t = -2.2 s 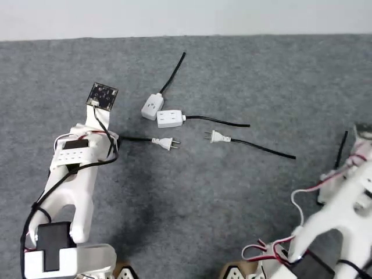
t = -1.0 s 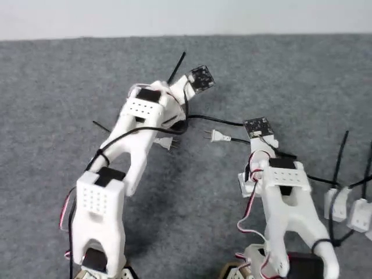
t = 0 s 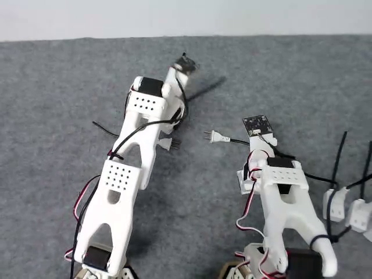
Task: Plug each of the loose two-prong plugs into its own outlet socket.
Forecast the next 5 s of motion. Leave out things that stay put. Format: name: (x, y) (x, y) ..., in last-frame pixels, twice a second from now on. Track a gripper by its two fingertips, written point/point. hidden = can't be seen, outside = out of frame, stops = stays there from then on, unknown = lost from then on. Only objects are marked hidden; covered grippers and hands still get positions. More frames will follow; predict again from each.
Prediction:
white outlet socket with black cord: (176, 109) (167, 132) (159, 155) (155, 163) stops
white two-prong plug with black cord: (235, 141) (235, 141) (235, 141) (235, 141) (235, 141) (235, 141) (235, 140) (231, 138) (228, 139) (225, 142) (224, 142)
left gripper: (162, 109)/(174, 120) (155, 136)/(169, 144) (148, 163)/(164, 168) (144, 173)/(162, 176) (122, 172)/(144, 171) (100, 170)/(124, 165) (100, 170)/(123, 166) (100, 169)/(122, 164) (100, 166)/(122, 161) stops
right gripper: (255, 185)/(246, 186) (254, 185)/(246, 185) (254, 184)/(245, 185) (254, 184)/(246, 184) (260, 170)/(251, 166) (264, 153)/(253, 145) (246, 144)/(236, 131) (225, 142)/(217, 129) (219, 141)/(216, 134) (213, 145)/(209, 136) (213, 144)/(209, 136)

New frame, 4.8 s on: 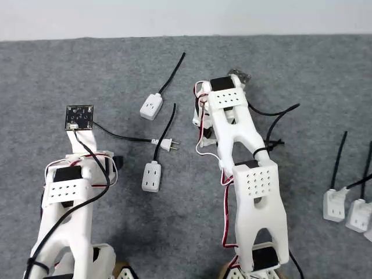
white two-prong plug with black cord: (225, 142) (223, 142) (218, 133) (210, 141) (212, 146) (222, 156) (229, 160) (230, 160) (229, 160) (221, 148) (177, 139)
left gripper: (100, 166)/(122, 161) (100, 166)/(122, 161) (100, 166)/(122, 161) (100, 166)/(122, 161) (100, 166)/(122, 161) (100, 166)/(122, 161) (100, 166)/(122, 161) (100, 166)/(122, 161) (100, 167)/(123, 161) (108, 165)/(130, 162) (104, 165)/(126, 167)
right gripper: (213, 144)/(209, 136) (212, 145)/(209, 137) (213, 139)/(205, 133) (212, 145)/(204, 146) (215, 150)/(207, 150) (226, 160)/(218, 161) (233, 166)/(223, 165) (234, 168)/(223, 166) (232, 166)/(224, 165) (224, 155)/(216, 154) (182, 154)/(175, 156)

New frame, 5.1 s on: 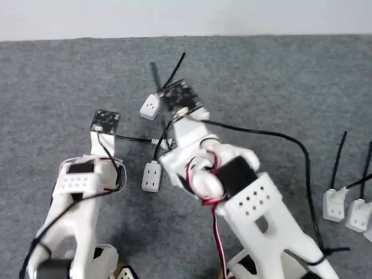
white two-prong plug with black cord: (166, 138) (147, 159) (158, 160) (164, 159) (164, 160) (164, 159) (161, 160) (156, 165) (154, 165) (153, 166) (152, 158)
left gripper: (102, 166)/(124, 168) (107, 170)/(127, 180) (105, 175)/(123, 190) (83, 167)/(105, 171) (77, 164)/(101, 166) (77, 164)/(101, 166) (77, 164)/(101, 166) (77, 164)/(101, 166) (77, 164)/(101, 166) (59, 162)/(82, 159) (49, 162)/(71, 156)
right gripper: (173, 155)/(166, 157) (154, 166)/(147, 170) (159, 168)/(152, 170) (164, 169)/(157, 168) (164, 170)/(157, 168) (163, 169)/(156, 167) (161, 169)/(155, 168) (158, 173)/(151, 173) (157, 174)/(150, 174) (155, 178)/(141, 176) (150, 177)/(135, 172)

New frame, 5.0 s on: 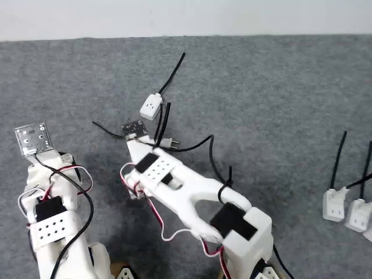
white outlet socket with black cord: (147, 166) (190, 141) (304, 160) hidden hidden (316, 189) stops
white two-prong plug with black cord: (152, 158) (194, 133) (310, 156) hidden hidden (328, 188) stops
white outlet socket with black cord: (158, 96) (158, 96) (158, 96) (158, 96) (158, 96) (158, 96) (158, 96) (158, 96) (157, 95) (156, 94) (134, 105)
left gripper: (49, 162)/(71, 156) (50, 161)/(72, 156) (55, 159)/(77, 155) (72, 156)/(97, 151) (94, 146)/(119, 143) (115, 122)/(140, 123) (131, 110)/(152, 116) (138, 106)/(156, 115) (140, 104)/(157, 113) (142, 102)/(158, 111) (125, 111)/(141, 114)
right gripper: (150, 177)/(135, 172) (189, 155)/(176, 147) (298, 171)/(288, 160) (310, 190)/(296, 180) (297, 199)/(281, 193) (254, 191)/(242, 192) (252, 191)/(241, 191) stops

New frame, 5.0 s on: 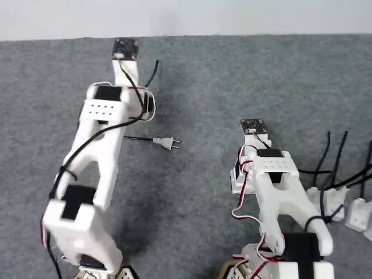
white outlet socket with black cord: (134, 105) (134, 131) (135, 157) (135, 173) stops
left gripper: (125, 111)/(141, 114) (125, 138)/(144, 142) (124, 166)/(147, 170) (125, 182)/(150, 187) (126, 183)/(153, 189) (128, 184)/(156, 190) (129, 185)/(158, 191) (129, 186)/(158, 192) (128, 186)/(156, 192) (127, 185)/(154, 189) (127, 184)/(155, 187)

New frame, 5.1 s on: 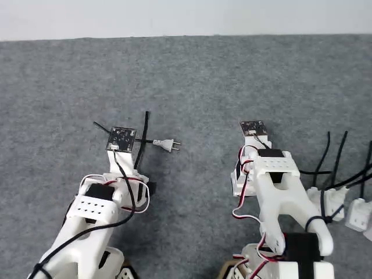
white outlet socket with black cord: (135, 173) (135, 173) (135, 173) (135, 173) (131, 172) (118, 171) (113, 171) (113, 171) (115, 170) (124, 169) (132, 171)
left gripper: (127, 184)/(155, 187) (127, 180)/(155, 183) (127, 177)/(155, 179) (128, 183)/(155, 187) (120, 187)/(147, 190) (101, 187)/(124, 189) (96, 184)/(118, 188) (98, 181)/(119, 189) (100, 178)/(116, 187) (112, 179)/(128, 183) (122, 181)/(138, 183)

